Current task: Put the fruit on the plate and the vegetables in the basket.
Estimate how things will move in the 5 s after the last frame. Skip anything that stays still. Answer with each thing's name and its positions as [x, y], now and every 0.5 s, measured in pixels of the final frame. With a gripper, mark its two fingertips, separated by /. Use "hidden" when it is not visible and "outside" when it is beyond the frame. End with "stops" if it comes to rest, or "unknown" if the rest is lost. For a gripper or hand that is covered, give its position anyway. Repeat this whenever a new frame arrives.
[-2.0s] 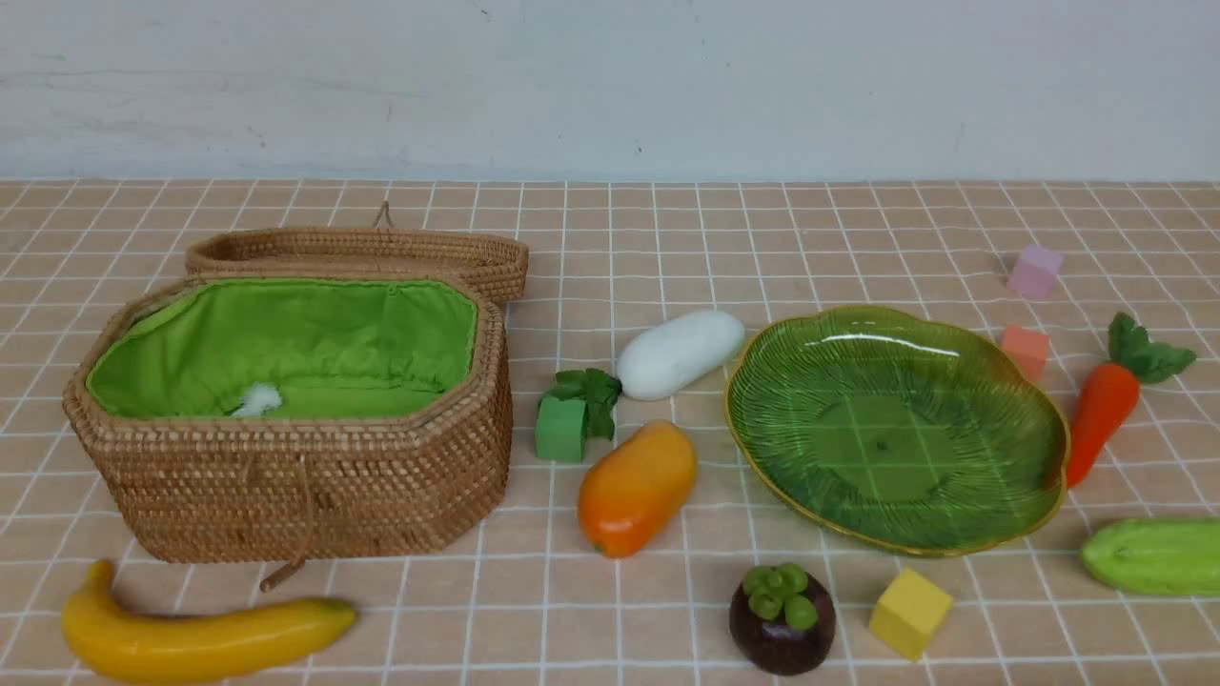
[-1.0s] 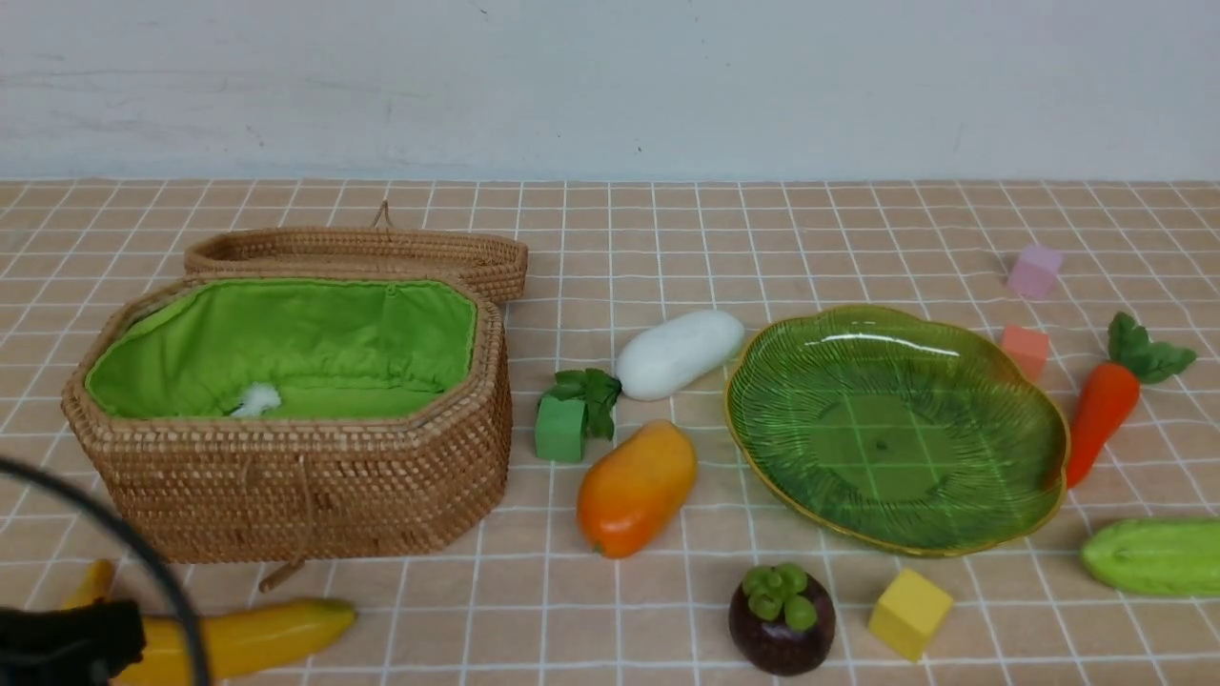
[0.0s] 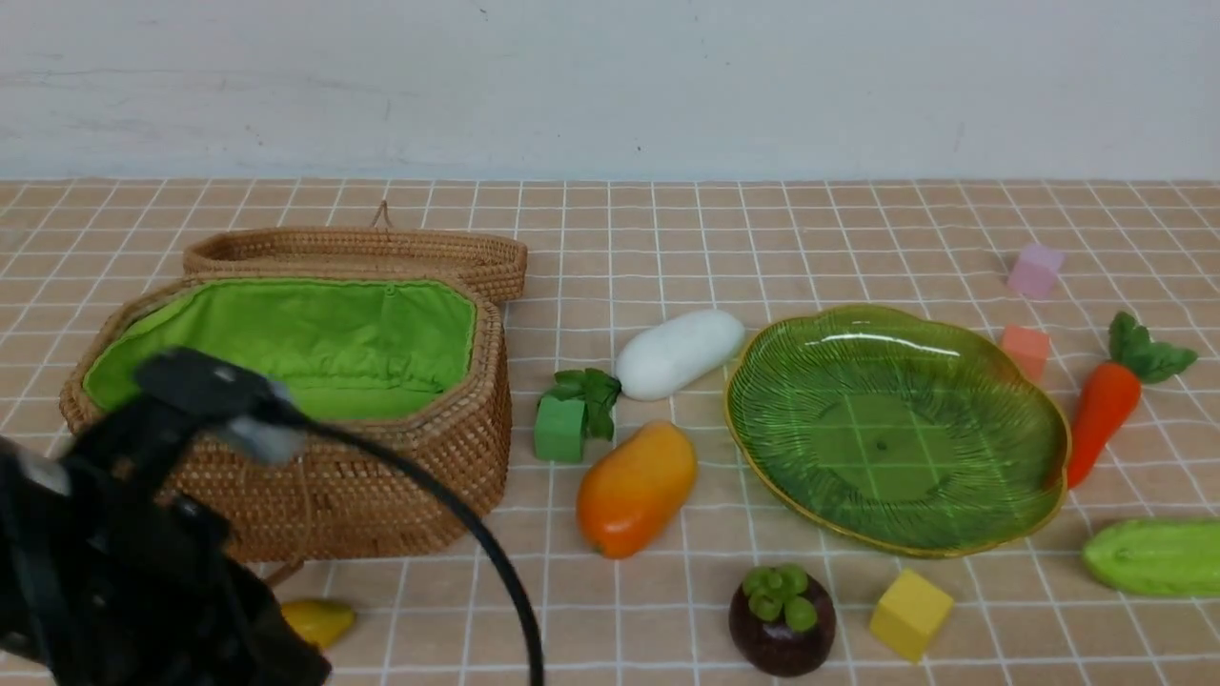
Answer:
yellow banana: [200, 636] [200, 636] [200, 636] [173, 650] [520, 478] [875, 385] [906, 437] [900, 482] stops
orange mango: [637, 488] [637, 488] [637, 488] [637, 488] [637, 488] [637, 488] [637, 488] [637, 488] [637, 488] [649, 436] [814, 402]
robot's left gripper: [303, 680]/[303, 680] [239, 677]/[240, 678] [207, 605]/[214, 682] [184, 665]/outside [516, 480]/[533, 537] [884, 367]/[911, 402] [914, 405]/[956, 464] [735, 400]/[753, 420] [629, 421]/[689, 493] [615, 453]/[669, 509] [859, 338]/[928, 378]

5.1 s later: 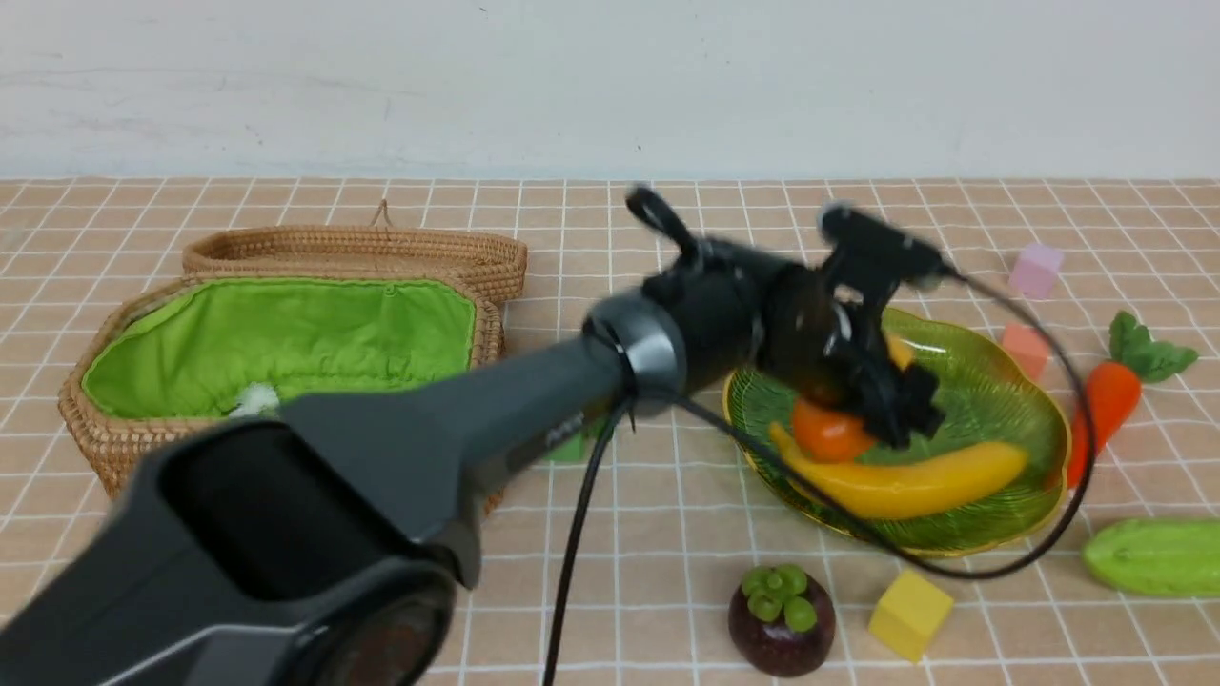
orange mango: [854, 396] [871, 389] [887, 382] stops
white radish with green leaves: [660, 366] [660, 366] [660, 366] [658, 364] [619, 295] [509, 220] [289, 302] [355, 404] stops
dark purple mangosteen: [782, 619] [782, 619] [782, 619] [782, 619] [782, 619] [782, 619] [782, 619] [782, 619] [782, 619] [776, 615] [773, 591]
robot's left gripper: [851, 364]/[919, 406] [837, 299]/[909, 342] [650, 337]/[688, 359] [636, 330]/[687, 378] [615, 332]/[661, 370] [494, 175]/[548, 229] [255, 276]/[281, 340] [345, 211]/[401, 249] [299, 523]/[299, 523] [165, 590]/[165, 590] [168, 586]/[168, 586]
robot's right gripper: outside outside outside outside outside outside outside [1127, 582]/[1157, 567] [813, 611]/[840, 594] [713, 637]/[797, 586] [710, 571]/[786, 526]

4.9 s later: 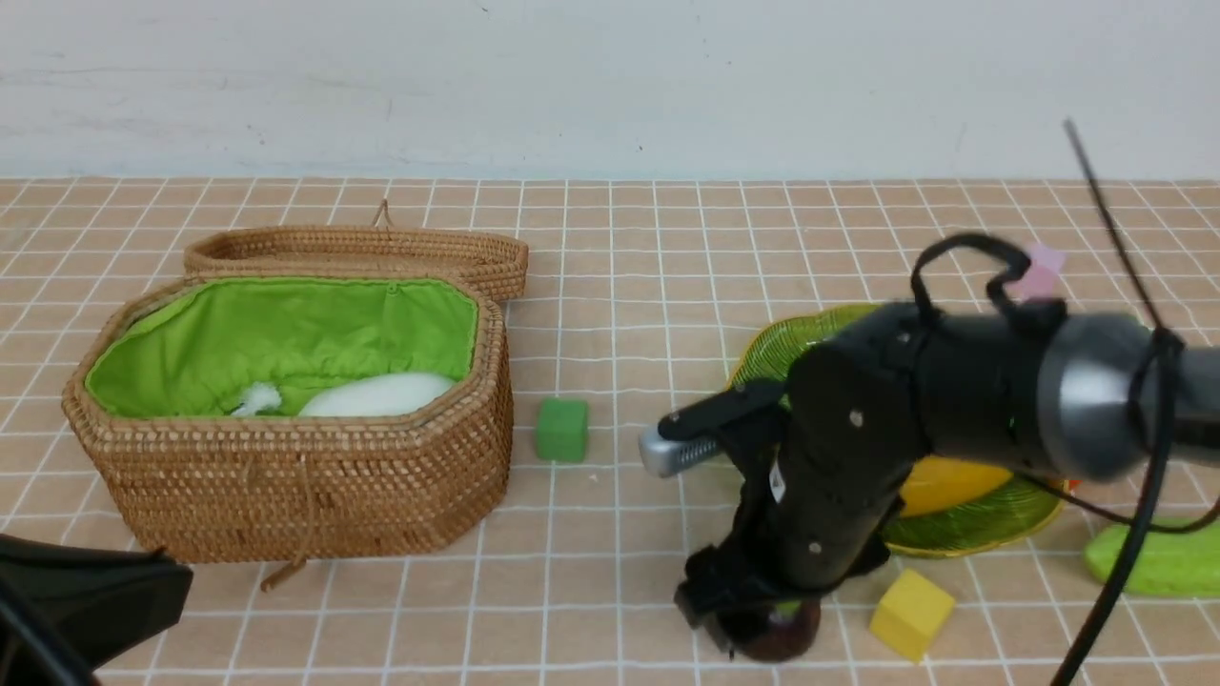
dark purple mangosteen: [770, 610] [783, 517] [797, 424] [804, 368] stops
orange carrot with green leaves: [1113, 396] [1113, 396] [1113, 396] [1115, 396] [1128, 408] [801, 206] [274, 196] [229, 404] stops
robot's left gripper: [165, 587]/[165, 587] [203, 552]/[203, 552] [205, 560]/[205, 560] [240, 598]/[241, 598] [249, 630]/[249, 631] [76, 565]/[78, 566] outside [106, 620]/[109, 622] [324, 583]/[326, 587] [334, 642]/[336, 649] [335, 663]/[337, 671]
robot's right gripper: [715, 636]/[789, 589] [757, 386]/[829, 360] [878, 294]/[966, 278] [1071, 380]/[1151, 410] [1084, 407]/[1136, 427] [880, 165]/[929, 166] [244, 229]/[286, 188] [327, 156]/[386, 124] [963, 210]/[971, 205] [1138, 585]/[1180, 515] [1134, 600]/[1148, 527]

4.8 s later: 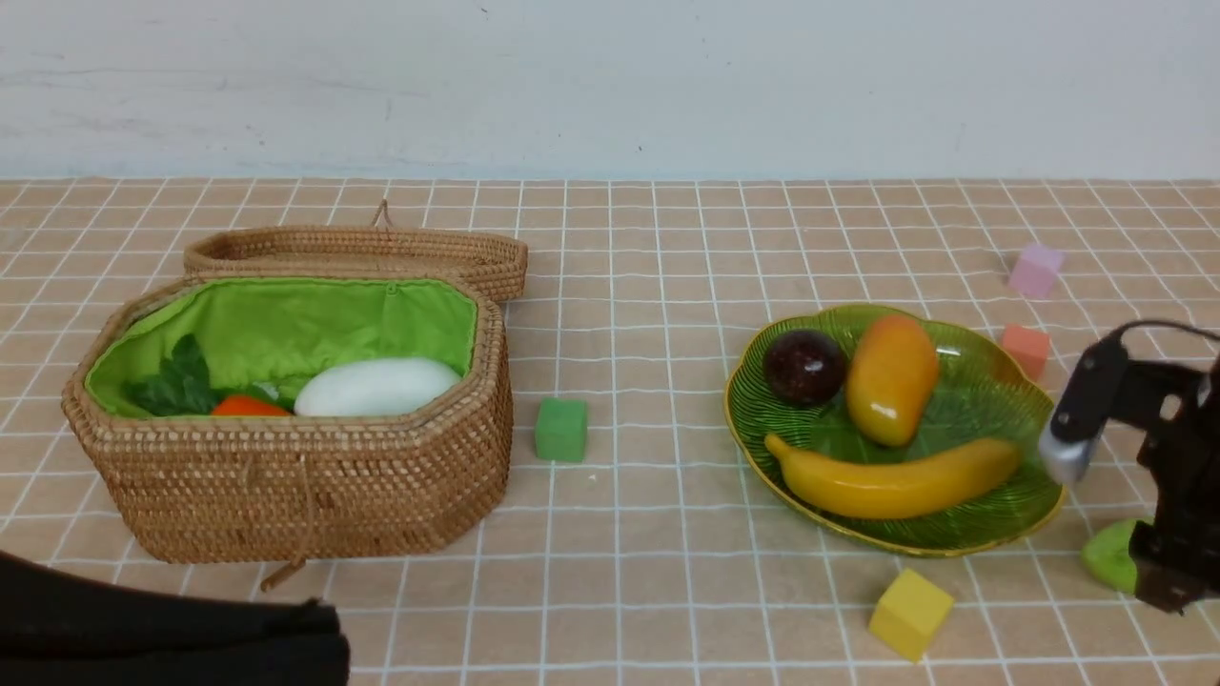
light green gourd: [1169, 556] [1169, 581] [1124, 467] [1088, 375] hidden hidden hidden hidden hidden hidden hidden
robot's left gripper: [334, 654]/[336, 662] [333, 661]/[336, 672] [317, 627]/[320, 639] [170, 475]/[177, 481] outside outside/[3, 476] [80, 632]/[85, 637] outside outside stops
robot's right gripper: [1146, 596]/[1167, 518] [1134, 620]/[1144, 566] [1136, 529]/[1187, 490] [875, 300]/[937, 280] [263, 246]/[321, 204] [423, 134]/[480, 107] [975, 396]/[977, 395] outside outside outside outside

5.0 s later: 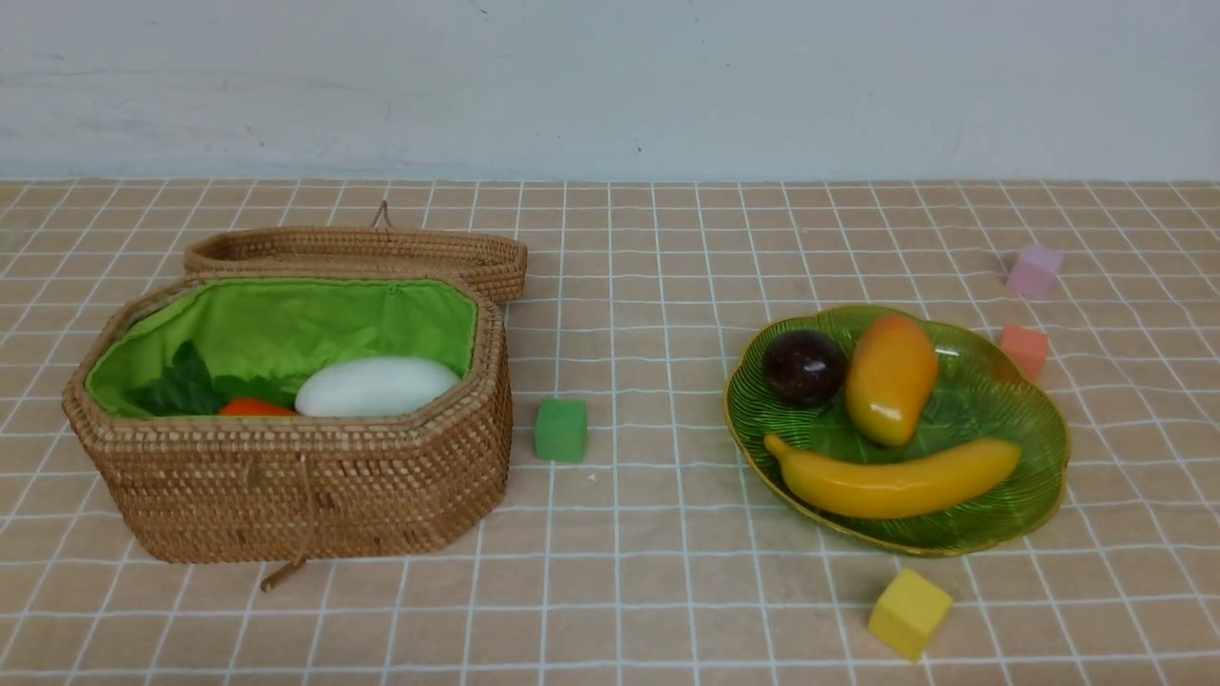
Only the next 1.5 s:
robot's left gripper: outside [61, 675]/[61, 675] outside outside

